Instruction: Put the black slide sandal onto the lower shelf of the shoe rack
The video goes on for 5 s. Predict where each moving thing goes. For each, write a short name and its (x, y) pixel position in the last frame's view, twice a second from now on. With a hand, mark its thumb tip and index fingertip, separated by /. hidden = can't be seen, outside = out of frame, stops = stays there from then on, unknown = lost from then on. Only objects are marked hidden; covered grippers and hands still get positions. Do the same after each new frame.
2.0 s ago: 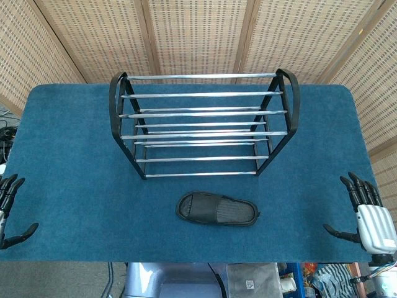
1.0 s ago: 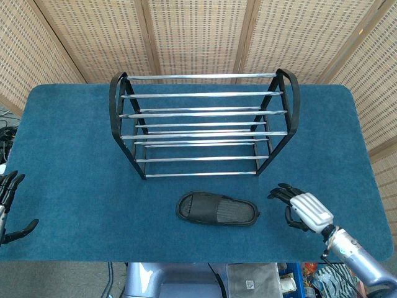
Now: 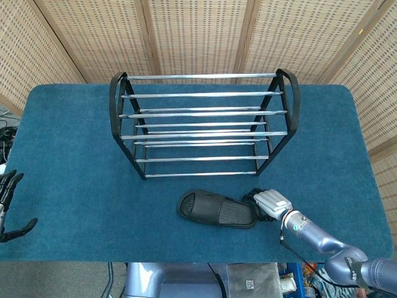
black slide sandal: (217, 209) (218, 218) (215, 222) (215, 222) (215, 222) (216, 222) (227, 224) (245, 226) (257, 226) stops
left robot hand: (37, 219)/(23, 174) (36, 219)/(22, 174) (34, 219)/(19, 174) (34, 219)/(19, 173) (35, 218)/(20, 172) (35, 217)/(21, 171) (36, 217)/(22, 172) (38, 219)/(26, 174) (42, 220)/(31, 175) (43, 222)/(32, 176) (44, 222)/(35, 177)
right robot hand: (257, 209)/(243, 201) (248, 234)/(235, 226) (221, 247)/(207, 243) (209, 231)/(193, 225) (198, 226)/(179, 216) (194, 221)/(176, 212) (208, 216)/(194, 204) (240, 213)/(229, 197) (268, 210)/(258, 194) (274, 215)/(259, 194) (261, 239)/(229, 201)

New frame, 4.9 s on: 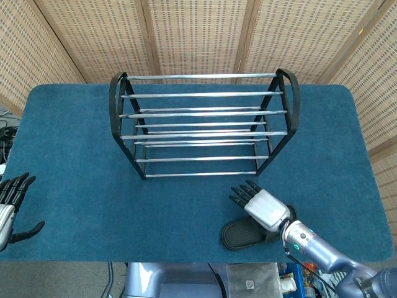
black slide sandal: (259, 227) (259, 227) (259, 227) (259, 227) (259, 227) (259, 227) (257, 228) (247, 223) (232, 212) (228, 186) (218, 175)
left robot hand: (44, 222)/(35, 177) (44, 222)/(35, 177) (45, 221)/(36, 176) (45, 221)/(36, 176) (45, 221)/(36, 176) (45, 221)/(36, 176) (45, 221)/(37, 176) (45, 220)/(35, 175) (43, 217)/(34, 172) (44, 214)/(35, 170) (45, 212)/(37, 168)
right robot hand: (263, 237)/(230, 197) (253, 249)/(223, 215) (251, 252)/(223, 219) (253, 249)/(225, 217) (252, 249)/(226, 218) (252, 248)/(227, 220) (249, 249)/(226, 223) (237, 247)/(214, 225) (222, 241)/(200, 226) (220, 214)/(199, 206) (210, 204)/(190, 195)

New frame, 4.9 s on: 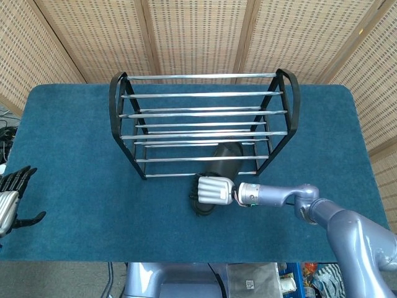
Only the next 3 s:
black slide sandal: (218, 177) (216, 169) (213, 162) (208, 157) stops
right robot hand: (211, 206)/(190, 197) (208, 198)/(188, 190) (204, 192)/(186, 182) (200, 189)/(182, 177) (205, 194)/(184, 184) (233, 202)/(213, 188) (292, 222)/(276, 183)

